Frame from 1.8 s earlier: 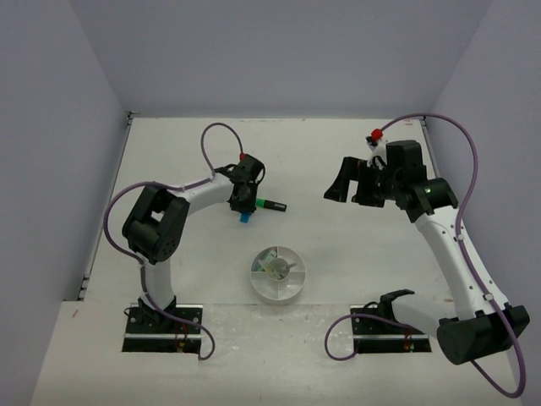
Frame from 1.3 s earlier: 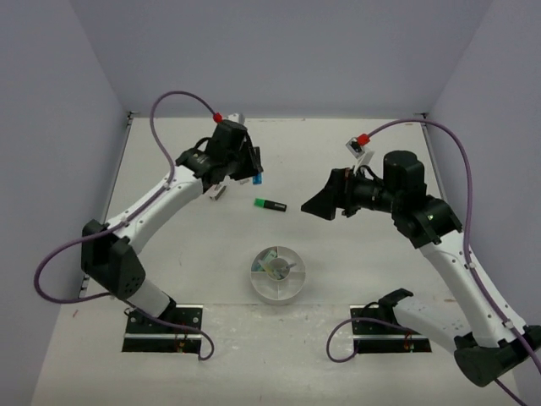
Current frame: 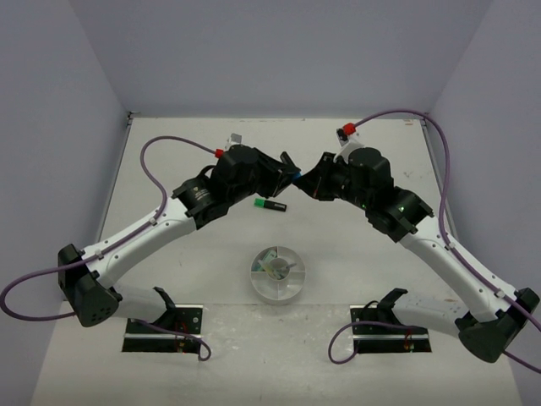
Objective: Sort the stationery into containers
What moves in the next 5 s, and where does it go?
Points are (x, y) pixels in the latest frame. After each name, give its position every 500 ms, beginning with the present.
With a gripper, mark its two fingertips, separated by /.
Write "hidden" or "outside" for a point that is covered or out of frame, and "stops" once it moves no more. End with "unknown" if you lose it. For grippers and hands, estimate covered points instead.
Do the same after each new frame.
blue-capped black highlighter: (291, 166) (309, 207) (309, 243) (301, 258) (296, 263) stops
green-capped black highlighter: (270, 205) (270, 205) (270, 205) (270, 205) (270, 205) (270, 205) (270, 206) (278, 198) (300, 185) (324, 194) (324, 193)
robot's left gripper: (295, 176)/(298, 170) (249, 163)/(270, 142) (228, 179)/(256, 170) (228, 179)/(256, 172) (228, 186)/(256, 179) (247, 191)/(274, 179) (257, 206)/(278, 193) (267, 207)/(268, 206) (304, 163)/(308, 164) (326, 188)/(329, 191) (326, 187)/(329, 190)
robot's right gripper: (297, 181)/(298, 181) (318, 205)/(320, 205) (317, 253)/(318, 252) (306, 259)/(308, 259) (298, 262)/(308, 258) (306, 234)/(335, 231) (317, 224)/(346, 225) (312, 220)/(341, 220) (317, 193)/(337, 201) (325, 171)/(335, 175) (324, 174)/(330, 175)

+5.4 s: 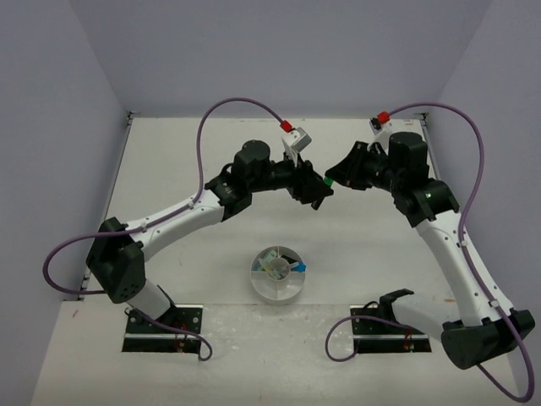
green-capped black highlighter: (323, 192) (313, 208) (303, 224) (298, 238) (292, 251) (292, 257) (292, 262) stops
pink mini stapler: hidden hidden (217, 191) (217, 191) (217, 191) (217, 191) (217, 191) (217, 191) (215, 190) (228, 185) (249, 176)
robot's left gripper: (323, 178)/(333, 191) (231, 151)/(263, 150) (216, 167)/(248, 164) (219, 170)/(250, 168) (220, 171)/(251, 170) (225, 174)/(255, 173) (222, 173)/(252, 168) (202, 185)/(228, 182) (209, 193)/(218, 194) (226, 173)/(233, 176) (249, 178)/(255, 185)
robot's right gripper: (327, 173)/(331, 173) (324, 209)/(327, 210) (312, 210)/(315, 211) (305, 224)/(308, 224) (298, 235)/(301, 235) (297, 240)/(302, 239) (308, 238)/(323, 236) (319, 221)/(338, 217) (317, 229)/(336, 223) (285, 198)/(306, 198) (253, 179)/(269, 182)

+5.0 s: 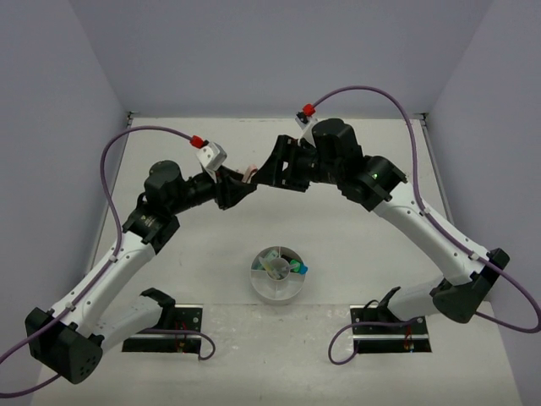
pink mini stapler: (249, 176) (254, 185) (272, 199) (281, 232) (290, 266) (293, 285) stops
robot's left gripper: (249, 178)/(255, 185) (256, 185)/(260, 193) (243, 168)/(262, 190) (200, 154)/(232, 155) (193, 172)/(226, 171) (193, 175)/(226, 177) (197, 175)/(229, 175) (223, 172)/(250, 166) (233, 182)/(248, 176) (233, 187)/(239, 185) (241, 157)/(246, 161)
robot's right gripper: (253, 179)/(269, 182) (253, 180)/(260, 181) (271, 193)/(277, 193) (309, 255)/(316, 257) (304, 280)/(310, 284) (292, 273)/(298, 278) (283, 264)/(299, 277) (304, 245)/(328, 263) (332, 250)/(353, 262) (305, 231)/(334, 236) (257, 165)/(280, 170)

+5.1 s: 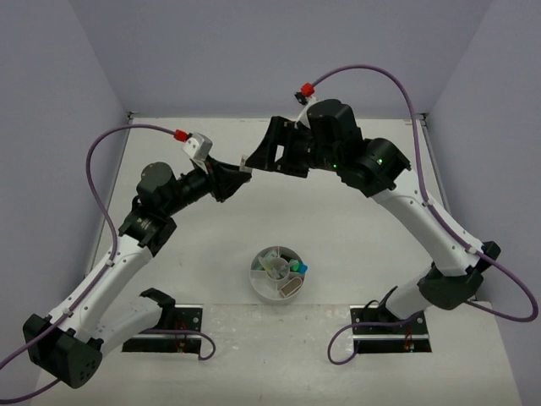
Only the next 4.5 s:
small white box: (245, 165) (250, 181) (252, 185) (261, 202) (265, 241) (260, 277) hidden (268, 287) stops
robot's left gripper: (245, 169)/(249, 173) (250, 181)/(253, 186) (251, 183)/(254, 187) (227, 166)/(249, 185) (173, 157)/(206, 152) (175, 163)/(208, 158) (178, 165)/(211, 161) (187, 161)/(219, 160) (188, 161)/(220, 159) (156, 176)/(188, 164)
robot's right gripper: (248, 162)/(271, 166) (246, 173)/(255, 173) (250, 182)/(253, 181) (265, 193)/(268, 192) (261, 258)/(262, 255) (258, 282)/(259, 279) (259, 285)/(261, 282) (260, 286)/(263, 279) (254, 284)/(263, 269) (325, 178)/(359, 173)

